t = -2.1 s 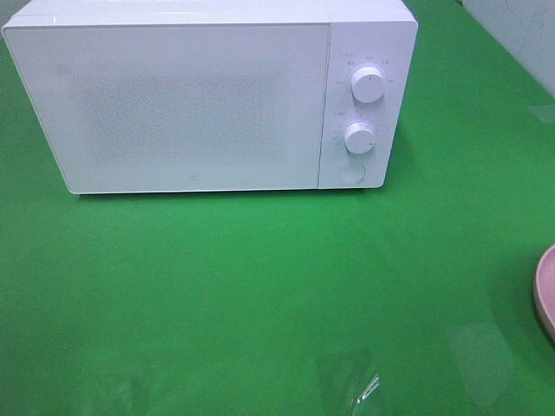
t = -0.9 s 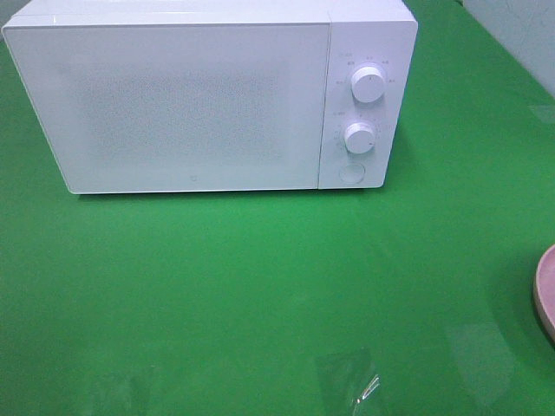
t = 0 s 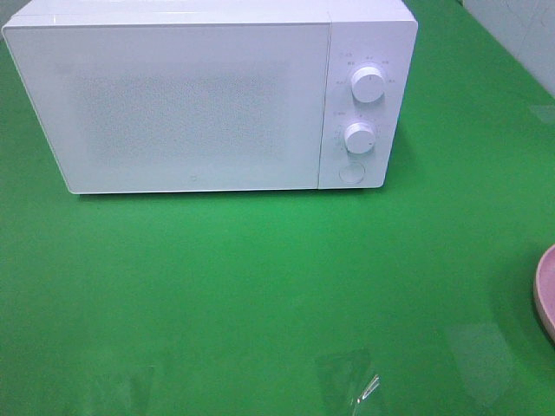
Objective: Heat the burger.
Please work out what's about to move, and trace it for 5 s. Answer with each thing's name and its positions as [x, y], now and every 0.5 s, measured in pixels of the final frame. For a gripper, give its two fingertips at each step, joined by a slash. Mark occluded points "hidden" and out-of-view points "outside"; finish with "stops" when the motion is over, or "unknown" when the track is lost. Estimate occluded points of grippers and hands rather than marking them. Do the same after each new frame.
black robot gripper: outside outside [491, 105]/[496, 94] [443, 128]/[448, 117] [398, 153]/[404, 142] [377, 168]/[384, 159] [393, 176]/[394, 166] [396, 188]/[396, 179] [394, 202]/[394, 194] [370, 191]/[370, 183] [353, 183]/[353, 176]

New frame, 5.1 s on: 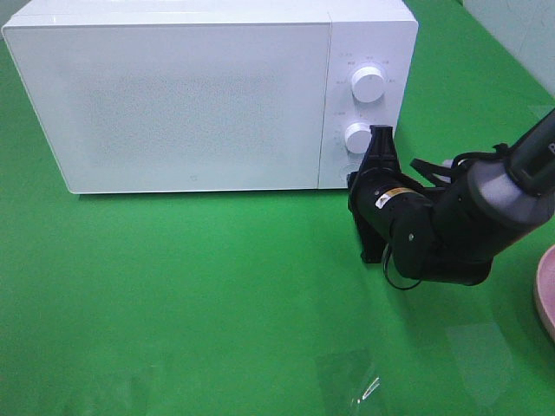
white microwave door: [180, 109] [180, 109] [180, 109] [180, 109] [166, 140] [132, 171] [101, 194] stops
black robot gripper: [351, 182]/[351, 175] [351, 178]/[351, 172] [350, 176]/[350, 170] [350, 175]/[350, 169] [349, 173]/[349, 167] [350, 174]/[350, 168] [351, 174]/[351, 168] [347, 171]/[346, 164] [339, 183]/[337, 175] [337, 202]/[339, 194] [341, 229]/[344, 221]

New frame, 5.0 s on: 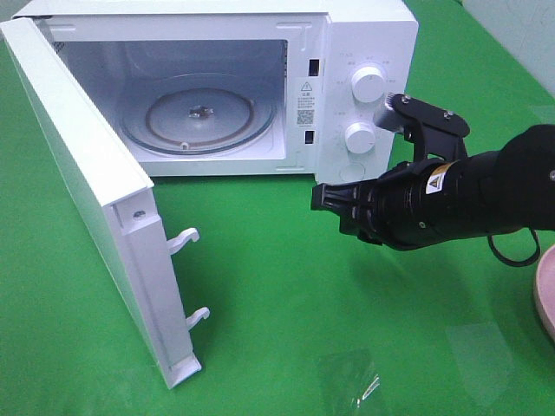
black robot gripper: [342, 231]/[344, 223] [357, 264]/[360, 257] [441, 253]/[447, 248] [492, 257]/[494, 249] [542, 261]/[542, 249] [544, 281]/[553, 268] [516, 315]/[553, 300] [513, 335]/[553, 318] [519, 337]/[553, 321] [542, 333]/[553, 323] [548, 331]/[553, 321]

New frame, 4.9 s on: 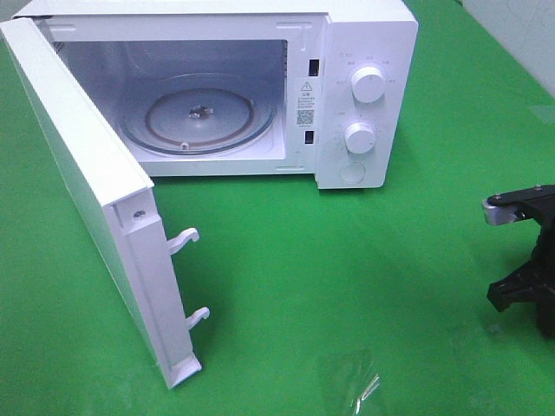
pink plate: hidden hidden [553, 245] [553, 236] [553, 242] [553, 255] [553, 265] [552, 272] [540, 264] [525, 245] [498, 224]
burger: hidden hidden hidden hidden hidden hidden [553, 214] [553, 218] [548, 212] [532, 195] [501, 177]
black robot gripper: [547, 335]/[553, 325] [552, 314]/[553, 303] [553, 295]/[553, 284] [553, 291]/[553, 279] [553, 301]/[553, 288] [553, 319]/[553, 305] [553, 332]/[553, 316] [553, 338]/[553, 323] [551, 329]/[552, 313] [540, 308]/[543, 293] [520, 285]/[524, 270]

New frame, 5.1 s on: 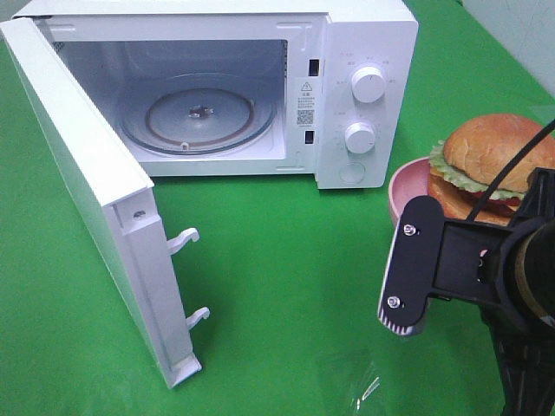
pink plate: [493, 220] [488, 209] [483, 198] [498, 217] [457, 211] [415, 206] [376, 201] [338, 206] [319, 216] [305, 224] [290, 198]
burger: [494, 173] [491, 165] [488, 158] [497, 173] [449, 161] [402, 152] [358, 145] [310, 153] [289, 169] [273, 183] [259, 155]
black robot gripper: [516, 281]/[519, 265] [510, 269]/[514, 253] [504, 257]/[508, 242] [520, 279]/[524, 263] [488, 279]/[492, 264] [453, 273]/[456, 258] [419, 266]/[422, 250] [382, 277]/[385, 263] [371, 280]/[373, 267] [366, 276]/[368, 264] [362, 231]/[368, 218]

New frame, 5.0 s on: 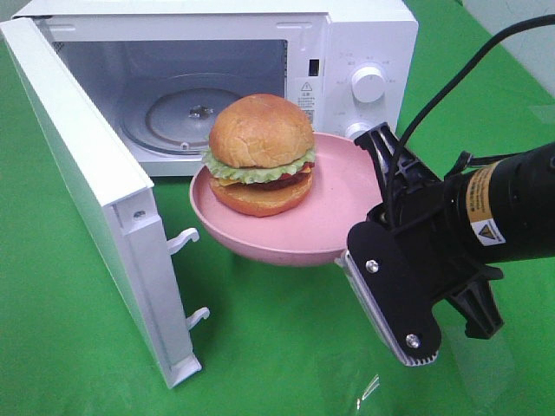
pink plate: [290, 198] [285, 189] [281, 180] [271, 173] [254, 164] [228, 158] [199, 152] [185, 142] [178, 138] [193, 119] [195, 114]
burger: [259, 155] [254, 146] [248, 137] [241, 130] [227, 124] [202, 120] [175, 115] [166, 106] [159, 104] [183, 86] [186, 82]
black robot gripper: [362, 231]/[368, 218] [357, 230]/[359, 217] [351, 228]/[350, 216] [337, 221]/[337, 209] [318, 204]/[320, 192] [288, 191]/[291, 179] [253, 181]/[256, 170] [234, 169]/[237, 158] [221, 162]/[225, 152] [231, 140]/[233, 131] [227, 134]/[230, 126]

